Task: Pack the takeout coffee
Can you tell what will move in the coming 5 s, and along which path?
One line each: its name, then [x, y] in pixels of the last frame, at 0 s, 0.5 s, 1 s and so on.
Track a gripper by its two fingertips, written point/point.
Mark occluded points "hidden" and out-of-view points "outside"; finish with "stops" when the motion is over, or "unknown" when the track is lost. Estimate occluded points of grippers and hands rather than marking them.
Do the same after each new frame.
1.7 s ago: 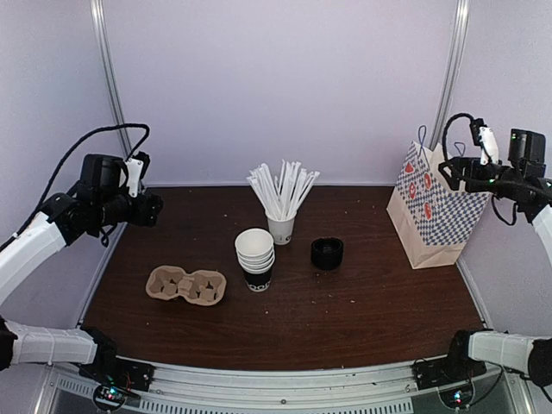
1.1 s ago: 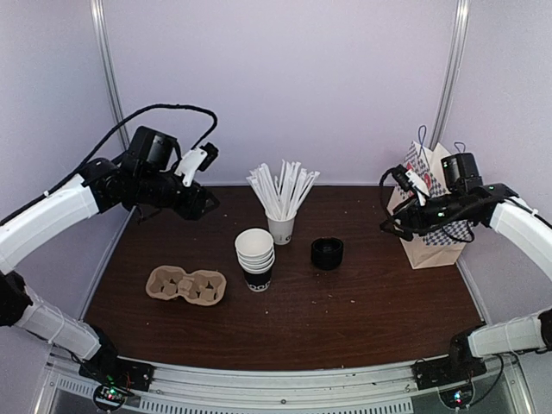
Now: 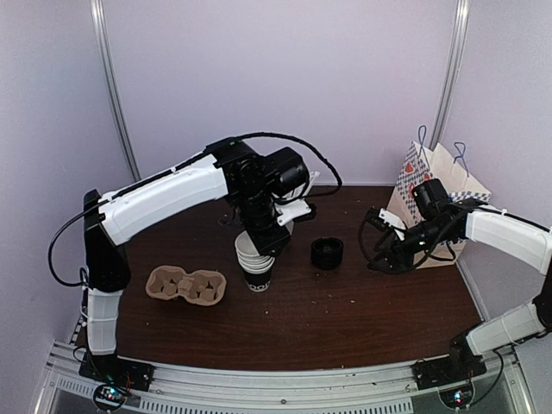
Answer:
single black paper cup: [255, 254] [255, 254] [255, 254] [256, 253] [255, 252] [255, 250] [257, 248] [258, 247] [255, 246] [250, 228] [280, 224]
stack of paper cups: [256, 262] [256, 262] [256, 262] [257, 262] [257, 262] [258, 260] [261, 257] [263, 256] [260, 259] [265, 260] [268, 260]
robot's left gripper: [268, 243]/[276, 255] [260, 239]/[267, 248] [264, 249]/[270, 256] [266, 254]/[267, 255] [264, 252]/[265, 253] [261, 244]/[262, 245] [266, 241]/[267, 242] [267, 241]/[268, 242] [262, 240]/[263, 240] [256, 223]/[257, 224] [265, 199]/[266, 200]
robot's right gripper: [368, 267]/[374, 251] [369, 269]/[374, 252] [370, 270]/[374, 253] [369, 270]/[374, 252] [338, 224]/[348, 217] [295, 232]/[307, 238] [277, 230]/[287, 242] [273, 235]/[282, 246] [273, 242]/[284, 251] [276, 242]/[287, 251] [320, 201]/[327, 204]

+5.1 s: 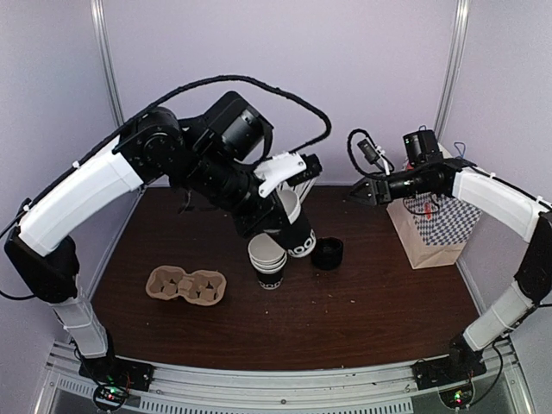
single black paper cup: [292, 223] [300, 267] [309, 310] stops
stack of paper cups: [268, 260] [268, 260] [268, 260] [268, 260] [268, 260] [268, 260] [266, 258] [229, 223] [215, 212] stops
robot's left gripper: [285, 224]/[286, 225] [309, 308]/[309, 309] [315, 303]/[315, 317] [286, 215]/[297, 231] [280, 237]/[291, 246] [279, 253]/[287, 259] [281, 254]/[282, 255] [233, 209]/[234, 210] [223, 204]/[224, 205] [221, 195]/[228, 202] [206, 188]/[220, 200]
robot's right gripper: [343, 196]/[350, 196] [395, 235]/[400, 224] [393, 247]/[398, 237] [392, 245]/[398, 234] [392, 246]/[398, 235] [392, 247]/[399, 237] [393, 247]/[399, 236] [393, 247]/[399, 236] [394, 246]/[401, 235] [394, 246]/[400, 236] [369, 237]/[373, 219]

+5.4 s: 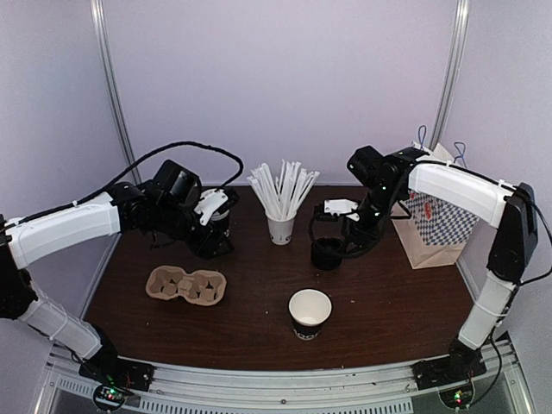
black plastic lid: [327, 248] [327, 248] [327, 248] [327, 248] [328, 248] [329, 249] [330, 250] [330, 250] [330, 250] [331, 249] [331, 233]
robot's left gripper: [221, 236]/[232, 249] [224, 223]/[236, 237] stops
robot's right gripper: [344, 254]/[344, 236] [332, 259]/[331, 244] [333, 262]/[332, 250] [331, 258]/[331, 251] [332, 260]/[331, 255] [331, 258]/[331, 255] [331, 257]/[331, 249] [331, 259]/[331, 250] [330, 259]/[330, 249] [330, 257]/[330, 252] [330, 250]/[331, 247]

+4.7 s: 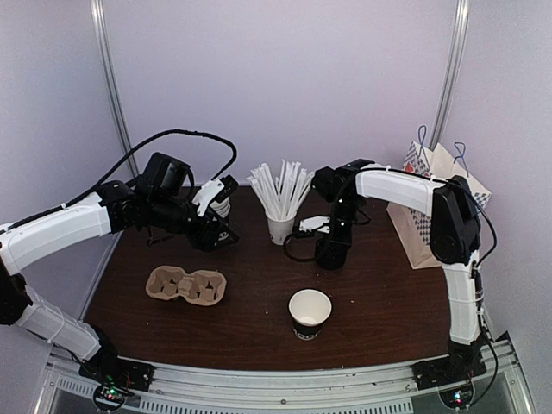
black plastic lid: [331, 248] [328, 223] [318, 202] [311, 212] [315, 199] [315, 205] [317, 207] [319, 208] [320, 208] [308, 211] [305, 230]
robot's left gripper: [226, 226]/[237, 239] [228, 224]/[239, 237] [281, 209]/[300, 243] [298, 204]/[316, 243] [285, 199]/[304, 242] [293, 192]/[311, 235] [303, 192]/[318, 233] [306, 191]/[323, 230] [306, 192]/[323, 226] [294, 197]/[309, 232] [294, 216]/[303, 251]
robot's right gripper: [331, 257]/[331, 254] [329, 235]/[329, 233] [321, 209]/[321, 208] [313, 208]/[312, 209] [323, 193]/[321, 195] [323, 200]/[321, 202] [324, 202]/[321, 204] [324, 202]/[322, 203] [324, 201]/[321, 203] [358, 165]/[350, 172] [377, 194]/[380, 193]

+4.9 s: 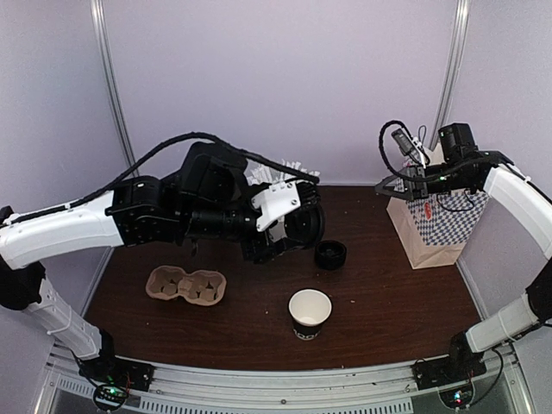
black plastic lid: [304, 224] [312, 269] [312, 293] [311, 302] [309, 302] [306, 301] [309, 303] stops
robot's left gripper: [292, 209]/[302, 245] [302, 265]/[306, 294] [301, 286]/[304, 313] [304, 288]/[307, 314] [306, 288]/[309, 314] [298, 288]/[301, 314] [301, 289]/[304, 315] [303, 291]/[306, 318] [305, 284]/[310, 321] [276, 248]/[294, 281] [289, 273]/[313, 287]
robot's right gripper: [377, 189]/[378, 188] [383, 211]/[387, 205] [386, 218]/[390, 210] [385, 222]/[390, 214] [385, 224]/[390, 216] [385, 224]/[389, 216] [385, 225]/[389, 216] [385, 225]/[389, 217] [384, 227]/[389, 218] [371, 258]/[371, 248] [349, 300]/[351, 299]

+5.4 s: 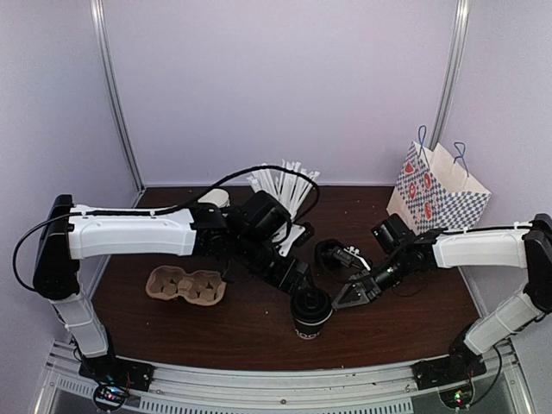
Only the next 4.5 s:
robot's left gripper: [291, 279]/[313, 289] [293, 288]/[310, 296] [292, 296]/[307, 302] [292, 298]/[309, 305] [286, 290]/[308, 302] [285, 287]/[303, 297] [289, 294]/[303, 301] [291, 294]/[303, 300] [295, 293]/[306, 298] [296, 294]/[306, 298]

